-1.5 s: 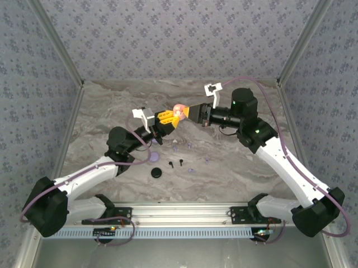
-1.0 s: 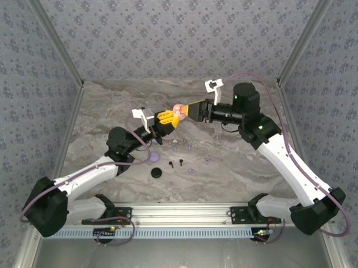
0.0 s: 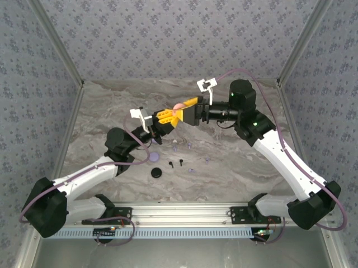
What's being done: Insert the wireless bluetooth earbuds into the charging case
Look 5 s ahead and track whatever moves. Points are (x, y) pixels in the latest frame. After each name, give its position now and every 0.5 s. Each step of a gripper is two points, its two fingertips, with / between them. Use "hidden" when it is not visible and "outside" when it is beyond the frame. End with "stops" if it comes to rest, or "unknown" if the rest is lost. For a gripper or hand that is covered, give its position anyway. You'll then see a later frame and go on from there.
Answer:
pink charging case: (179, 109) (183, 116) (188, 122) (192, 129) (191, 125) stops
robot's left gripper: (175, 113)/(177, 115) (177, 114)/(178, 116) (185, 123)/(187, 123) (190, 129)/(192, 129) (187, 126)/(192, 125) (172, 117)/(182, 117) (131, 118)/(144, 113) (111, 134)/(125, 126) (106, 143)/(121, 134) (106, 143)/(121, 134) (110, 141)/(124, 133)
robot's right gripper: (176, 113)/(181, 107) (184, 112)/(194, 104) (224, 118)/(244, 122) (225, 122)/(245, 126) (225, 122)/(244, 126) (218, 126)/(237, 126) (185, 141)/(192, 122) (168, 140)/(164, 122) (159, 142)/(154, 128) (159, 142)/(155, 133) (159, 143)/(156, 135)

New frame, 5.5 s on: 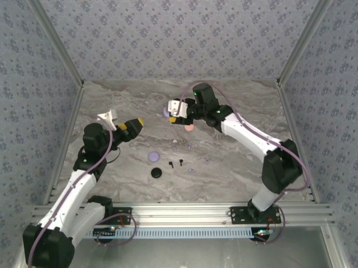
purple charging case: (169, 112) (174, 112) (172, 112) (174, 111) (178, 111) (183, 116) (186, 117) (186, 117) (178, 120) (169, 123) (166, 124)
robot's left gripper: (131, 124)/(141, 120) (159, 115)/(167, 116) (169, 116)/(173, 116) (172, 116)/(174, 116) (178, 114)/(180, 116) (184, 119)/(185, 122) (184, 118)/(185, 121) (185, 121)/(186, 123) (175, 123)/(177, 126) (166, 127)/(168, 130) (164, 128)/(166, 130)
robot's right gripper: (170, 118)/(171, 107) (174, 119)/(176, 108) (172, 120)/(173, 108) (172, 123)/(176, 105) (189, 120)/(200, 101) (188, 119)/(199, 104) (190, 114)/(201, 100) (192, 111)/(205, 96) (199, 122)/(213, 114) (189, 144)/(199, 141) (185, 162)/(193, 158)

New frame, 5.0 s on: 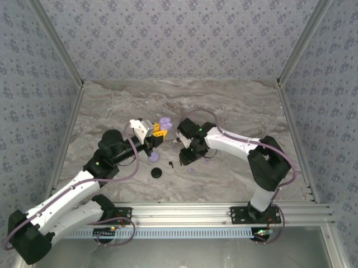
purple charging case: (166, 124) (165, 124) (164, 123) (167, 123) (176, 123) (182, 122) (182, 122) (182, 122) (182, 121) (182, 121) (175, 120)
purple earbud: (191, 170) (191, 170) hidden hidden hidden hidden hidden hidden hidden hidden (173, 121)
robot's left gripper: (164, 128)/(166, 130) (163, 127)/(165, 130) (163, 127)/(165, 130) (165, 126)/(167, 129) (175, 126)/(176, 128) (182, 124)/(183, 126) (182, 124)/(184, 126) (182, 124)/(184, 126) (182, 124)/(183, 126) (182, 123)/(183, 126) (177, 122)/(178, 125)
robot's right gripper: (185, 161)/(193, 157) (187, 172)/(192, 168) (189, 172)/(192, 169) (193, 153)/(196, 151) (189, 115)/(192, 113) (179, 117)/(182, 114) (180, 115)/(183, 113) (179, 118)/(182, 116) (180, 119)/(183, 117) (178, 121)/(183, 118) (193, 115)/(204, 110)

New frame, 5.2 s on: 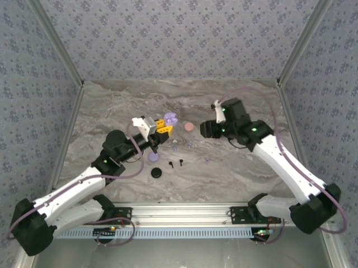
purple charging case: (171, 119) (168, 120) (168, 120) (169, 120) (175, 122) (179, 122) stops
purple earbud: (173, 121) (171, 121) (171, 121) (172, 121) (177, 122) (182, 123) (182, 123) hidden hidden (183, 121) hidden
purple earbud: (207, 161) (207, 161) hidden hidden hidden hidden hidden hidden (179, 122) (178, 121) hidden
robot's left gripper: (169, 123)/(171, 126) (167, 124)/(169, 126) (167, 124)/(169, 126) (167, 124)/(169, 126) (174, 126)/(176, 129) (178, 126)/(180, 128) (179, 125)/(181, 128) (179, 125)/(181, 127) stops
robot's right gripper: (202, 128)/(213, 127) (206, 156)/(214, 156) (205, 160)/(211, 159) (206, 159)/(210, 158) (200, 120)/(204, 120) (188, 117)/(191, 117) (184, 116)/(187, 115) (182, 118)/(185, 117) (181, 118)/(186, 117) (193, 109)/(204, 106) (175, 123)/(182, 118)

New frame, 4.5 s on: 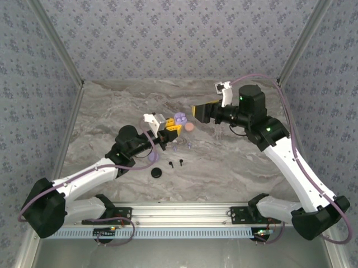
purple charging case: (180, 119) (181, 120) (181, 121) (181, 123) (179, 125) (177, 127) (176, 128) (175, 128) hidden (175, 128) (175, 128)
robot's left gripper: (179, 123)/(181, 125) (180, 123)/(182, 125) (181, 122)/(183, 125) (178, 121)/(179, 123) (167, 128)/(170, 128) (175, 129)/(177, 129) (168, 129)/(176, 127) (145, 116)/(157, 113) (128, 129)/(140, 122) (123, 132)/(136, 124) (122, 133)/(136, 125)
robot's right gripper: (193, 109)/(204, 106) (175, 123)/(182, 118) (177, 121)/(183, 115) (196, 116)/(209, 110) (215, 123)/(229, 122) (214, 123)/(228, 124) (212, 128)/(226, 129) (187, 151)/(200, 138) (163, 156)/(166, 138) (154, 161)/(153, 148) (154, 163)/(152, 151)

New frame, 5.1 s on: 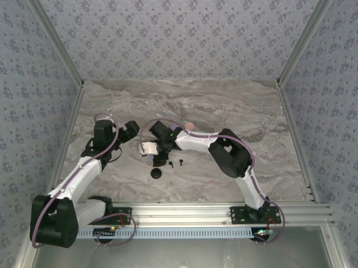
purple charging case: (153, 157) (153, 156) (155, 155) (166, 140) (181, 116) (182, 113) (182, 113) (181, 114) (187, 121) (188, 122) (180, 124)
robot's left gripper: (122, 133)/(136, 125) (122, 133)/(136, 125) (122, 133)/(136, 125) (127, 130)/(139, 123) (157, 114)/(163, 115) (176, 118)/(181, 120) (180, 119)/(182, 119) (180, 118)/(181, 119) (186, 124)/(187, 126) (187, 125)/(187, 127) (187, 127)/(188, 129)
robot's right gripper: (154, 163)/(153, 151) (155, 162)/(154, 150) (156, 161)/(156, 151) (164, 147)/(165, 138) (183, 120)/(187, 109) (182, 121)/(185, 110) (181, 121)/(185, 110) (186, 125)/(194, 105) (188, 123)/(198, 104) (190, 118)/(202, 102) (191, 114)/(203, 99)

